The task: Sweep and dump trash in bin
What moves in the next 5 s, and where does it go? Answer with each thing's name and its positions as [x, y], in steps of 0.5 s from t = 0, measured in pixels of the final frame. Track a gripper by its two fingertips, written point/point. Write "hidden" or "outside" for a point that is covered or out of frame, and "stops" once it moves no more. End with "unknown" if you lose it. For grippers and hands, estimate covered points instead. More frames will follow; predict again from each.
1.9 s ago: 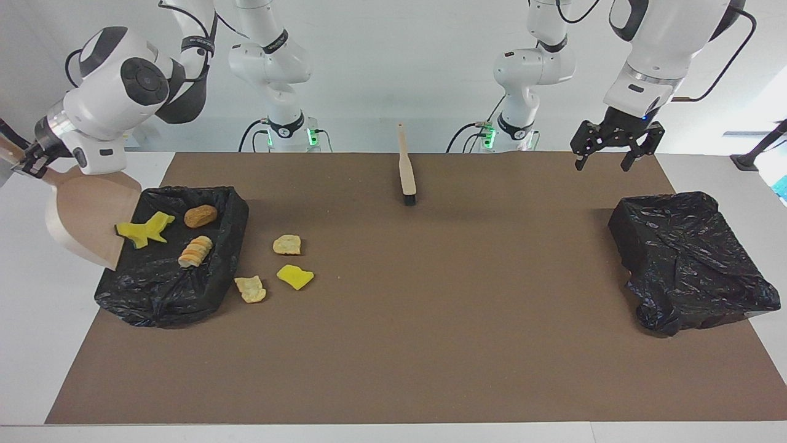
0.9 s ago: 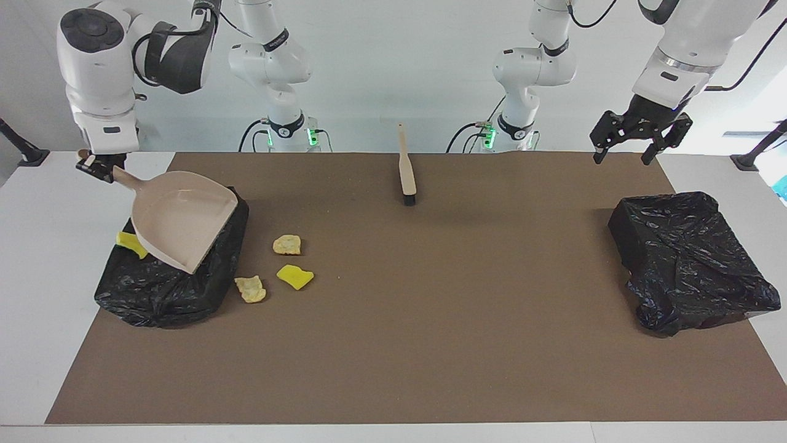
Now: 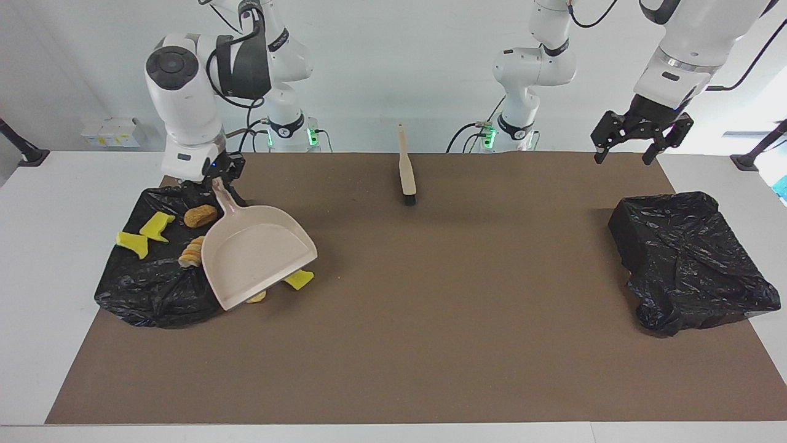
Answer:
beige dustpan: [256, 250] [293, 256] [389, 274] [410, 279] [412, 286] stops
robot's left gripper: [602, 160]/[647, 160] [603, 160]/[648, 160] [603, 160]/[648, 160] [603, 160]/[648, 160] [606, 160]/[650, 159] [608, 160]/[652, 159] [603, 160]/[647, 160] [565, 166]/[609, 167] [515, 193]/[555, 195] [466, 208]/[503, 209] [428, 220]/[464, 219]
robot's right gripper: [224, 198]/[237, 193] [312, 209]/[324, 206] [379, 222]/[391, 220] [408, 237]/[419, 236] [395, 234]/[428, 233] [389, 199]/[422, 197] [391, 174]/[422, 170] [389, 150]/[418, 147] [389, 149]/[417, 147] stops

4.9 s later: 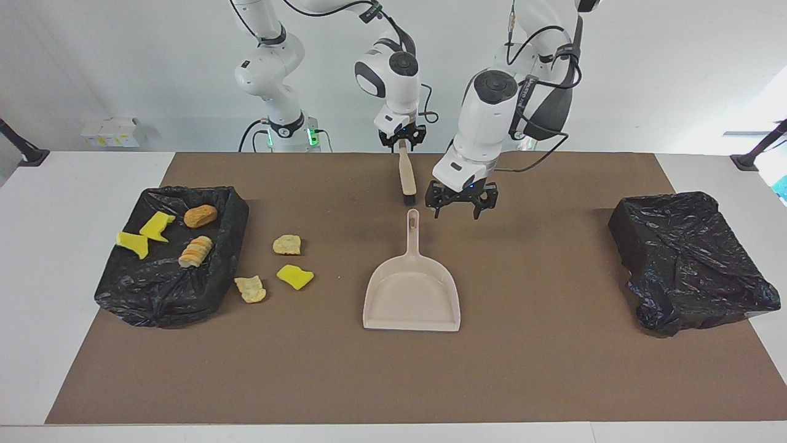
beige dustpan: [412, 285] [412, 285] [412, 285] [412, 285] [412, 285] [409, 286] [410, 286] [433, 255] [448, 231] [445, 228] [437, 225]
beige hand brush: [406, 167] [406, 167] [406, 167] hidden [402, 167] [402, 167] [397, 170] [349, 203] [297, 238] [257, 253] [256, 265]
pale bread piece: [251, 289] [251, 289] [251, 289] [251, 289] [251, 289] [251, 289] [251, 289] [251, 289] [251, 289] [252, 289] [268, 288]
robot's left gripper: [435, 218]/[471, 218] [411, 225]/[446, 224] [400, 234]/[433, 233] [393, 233]/[426, 232] [406, 238]/[421, 238] [414, 239]/[426, 241] [460, 223]/[471, 229] [485, 192]/[495, 199] [487, 187]/[495, 194] [478, 188]/[485, 196] [476, 196]/[481, 204]
robot's right gripper: [394, 151]/[412, 149] [396, 151]/[413, 149] [398, 151]/[411, 150] [396, 150]/[404, 149] [395, 150]/[402, 149] [394, 151]/[401, 150] [375, 154]/[383, 154] [328, 181]/[336, 181] [280, 214]/[289, 214] [229, 233]/[239, 234] [254, 238]/[263, 238]

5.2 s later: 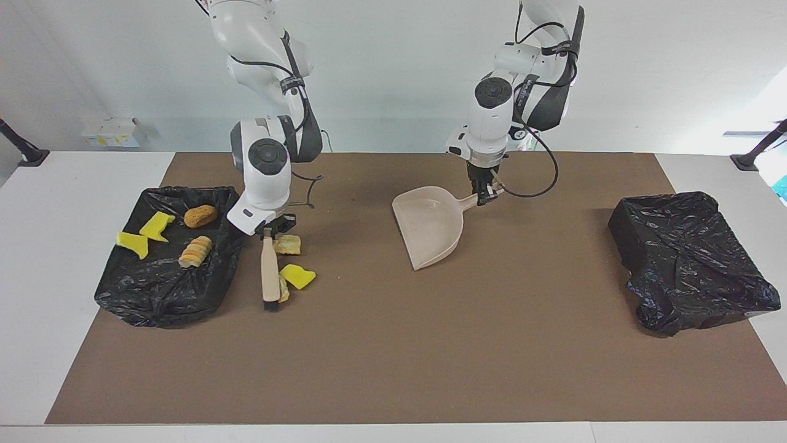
beige hand brush: [269, 269] [312, 255] [354, 240] [381, 218] [384, 210] [325, 223] [279, 230] [269, 238] [300, 236] [373, 218] [393, 212]
yellow sponge scrap: [298, 277] [338, 263] [379, 249] [414, 222] [434, 207] [433, 208] [432, 210] [432, 210] [432, 210] [433, 210] [441, 217]
pale bread piece: [287, 245] [288, 245] [290, 245] [290, 245] [290, 245] [290, 245] [290, 245] [290, 245] [320, 240] [391, 219] [412, 213]
pale bread piece: [278, 288] [321, 272] [365, 256] [402, 233] [424, 220] stops
robot's right gripper: [269, 237]/[278, 236] [320, 222]/[329, 221] [368, 200]/[376, 198] [401, 178]/[409, 176] [366, 182]/[375, 180] [310, 193]/[319, 193] [261, 200]/[270, 201] [282, 205]/[290, 206] [334, 202]/[342, 202] [376, 186]/[384, 184] [384, 184]/[391, 182]

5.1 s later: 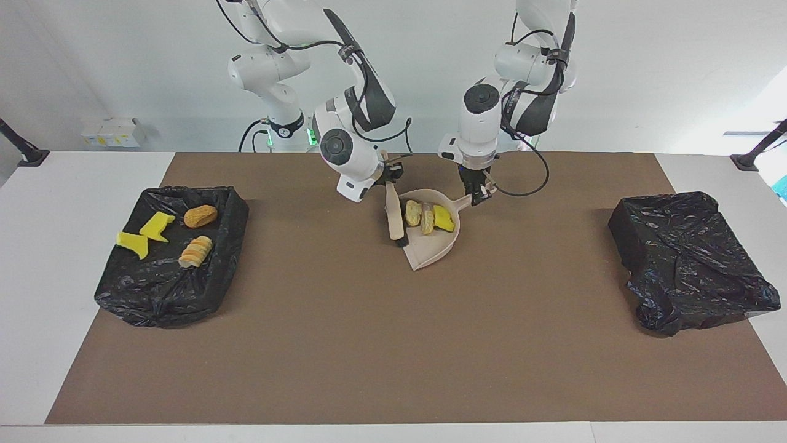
beige dustpan: [428, 225] [439, 225] [452, 227] [491, 232] [549, 232] [627, 230] [697, 225] [731, 224] [746, 227] [750, 225] [756, 225]
beige hand brush: [393, 212] [368, 214] [385, 201] [404, 187] [408, 184] stops
yellow sponge scrap: [443, 218] [451, 220] [465, 223] [504, 230] [564, 229] [641, 224] [709, 213] [751, 209] [751, 222] [734, 224] [738, 228]
pale bread piece: [413, 213] [421, 210] [435, 211] [472, 215] [528, 213] [599, 210] [664, 205] [694, 206] [690, 211] [643, 223] [643, 223]
pale bread piece: [428, 219] [437, 219] [450, 221] [488, 228] [548, 228] [624, 225] [695, 218] [732, 217] [711, 233] [668, 258] [668, 258]
robot's left gripper: [471, 197]/[476, 205] [483, 202]/[487, 210] [512, 211]/[515, 220] [566, 218]/[570, 227] [631, 213]/[637, 222] [708, 196]/[719, 206] [765, 176]/[779, 184] outside outside outside outside
robot's right gripper: [380, 186]/[388, 184] [358, 186]/[366, 184] [387, 168]/[395, 167] [405, 166]/[413, 165] [398, 166]/[417, 165] [382, 167]/[412, 165] [331, 184]/[366, 177] [254, 194]/[294, 183] [213, 184]/[257, 178] [213, 178]/[256, 177] [211, 178]/[254, 176]

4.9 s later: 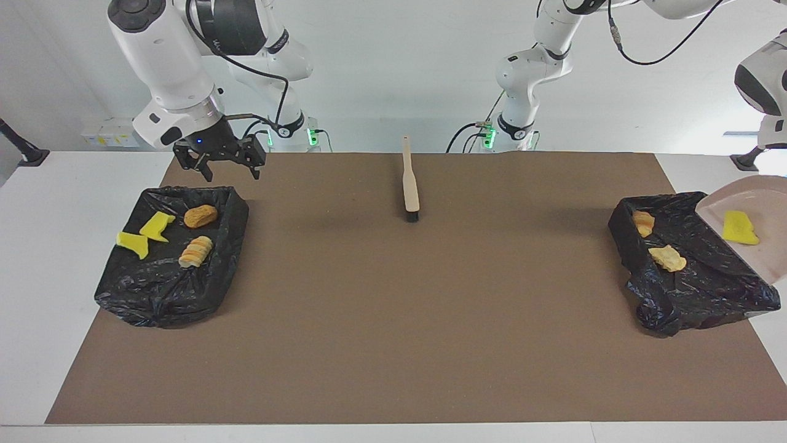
beige dustpan: [756, 225] [757, 225] [754, 227] [751, 227] [749, 228] [743, 233] [714, 239] [666, 247] [577, 258] [505, 256] [467, 274]
yellow sponge scrap: [739, 228] [734, 231] [725, 232] [718, 234] [710, 240] [702, 252] [702, 252] hidden [702, 252] stops
robot's left gripper: outside outside outside outside outside outside [752, 174]/[768, 180] [681, 189]/[696, 194] [598, 199]/[612, 203] [508, 200]/[520, 202] [453, 223]/[464, 223]
robot's right gripper: [211, 178]/[255, 176] [200, 172]/[244, 171] [194, 172]/[237, 171] [200, 171]/[243, 170] [193, 159]/[237, 158] [189, 152]/[232, 152] [191, 152]/[234, 152] [191, 152]/[234, 152] [191, 151]/[234, 152] [186, 152]/[229, 152] [184, 160]/[228, 162]

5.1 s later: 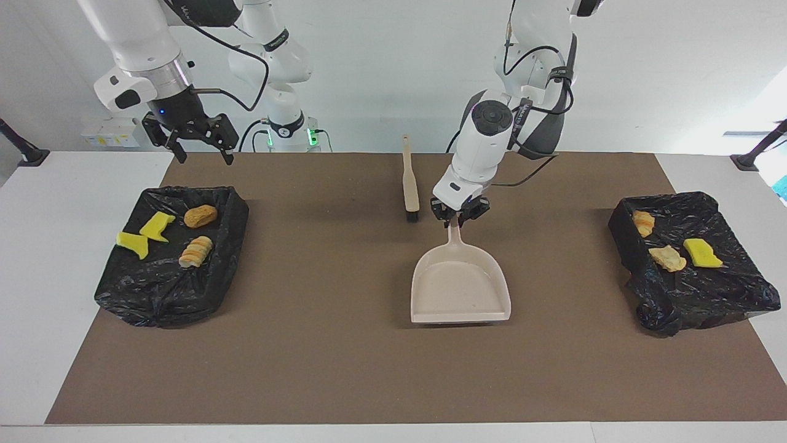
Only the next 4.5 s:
beige dustpan: [460, 277] [440, 282] [428, 286] stops
robot's left gripper: [447, 226]/[459, 226] [430, 231]/[441, 232] [419, 235]/[440, 235] [420, 236]/[452, 236] [473, 233]/[509, 237] [552, 190]/[593, 195] [599, 152]/[645, 156] [615, 139]/[661, 142] stops

